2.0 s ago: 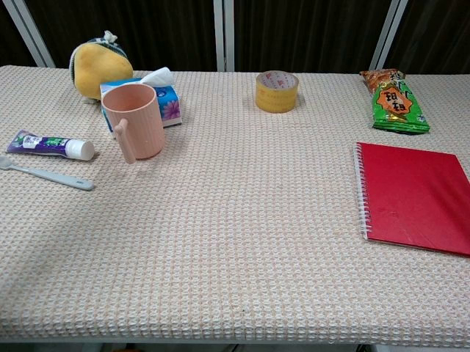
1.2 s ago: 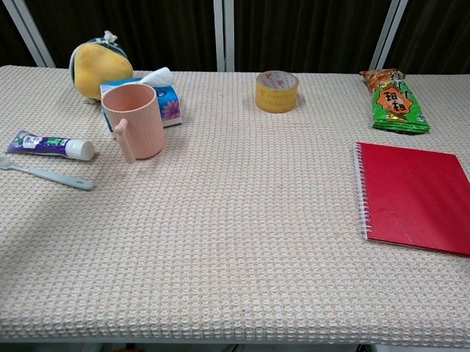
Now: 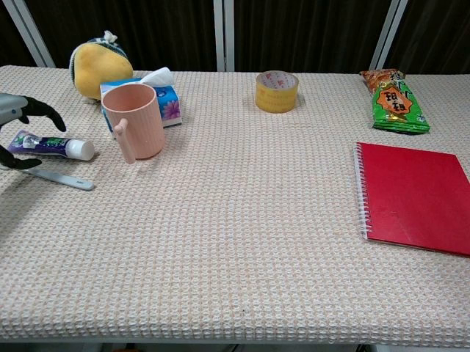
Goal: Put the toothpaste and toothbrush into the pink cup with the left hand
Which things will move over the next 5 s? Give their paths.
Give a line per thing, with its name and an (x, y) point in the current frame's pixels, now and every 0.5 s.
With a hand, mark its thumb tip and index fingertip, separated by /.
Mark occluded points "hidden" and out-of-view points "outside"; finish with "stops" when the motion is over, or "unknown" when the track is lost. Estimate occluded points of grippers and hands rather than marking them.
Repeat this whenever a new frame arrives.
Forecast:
purple toothpaste tube: (51, 146) (51, 146) (51, 147) (53, 137) (26, 97) (30, 54) (78, 15) (120, 41) (114, 67) (115, 87) (113, 98)
left robot hand: (41, 162)/(65, 131) (53, 154)/(73, 133) (58, 157)/(68, 140) (60, 145)/(68, 125) (29, 101)/(29, 77) (14, 55)/(7, 35) outside (123, 37)/(117, 16) (117, 64)/(114, 43) (118, 90)/(126, 72) (118, 96)/(129, 81)

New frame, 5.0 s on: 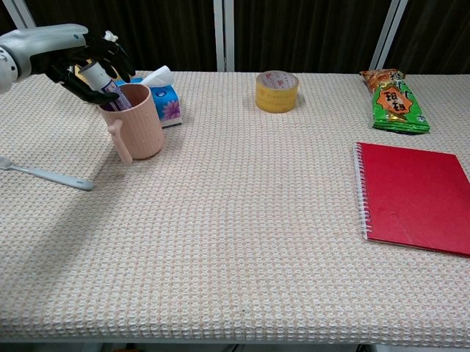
light blue toothbrush: (46, 175) (46, 175) (46, 175) (46, 175) (46, 175) (45, 175) (42, 171) (31, 147) hidden (85, 6) (109, 15)
left robot hand: (118, 96)/(129, 81) (109, 66)/(122, 35) outside (16, 180)/(37, 155) (45, 187)/(65, 166) (50, 183)/(58, 172) (52, 178)/(54, 168) (43, 152)/(44, 139) outside outside (128, 0)/(125, 0)

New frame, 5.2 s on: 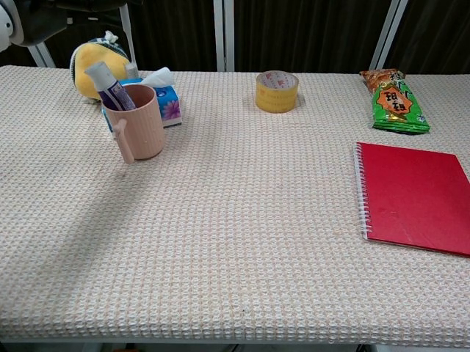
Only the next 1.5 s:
light blue toothbrush: (126, 21) (131, 44) (137, 82) (141, 87)
left robot hand: (128, 0)/(125, 0) (134, 35)/(129, 32) (128, 46)/(137, 25) outside

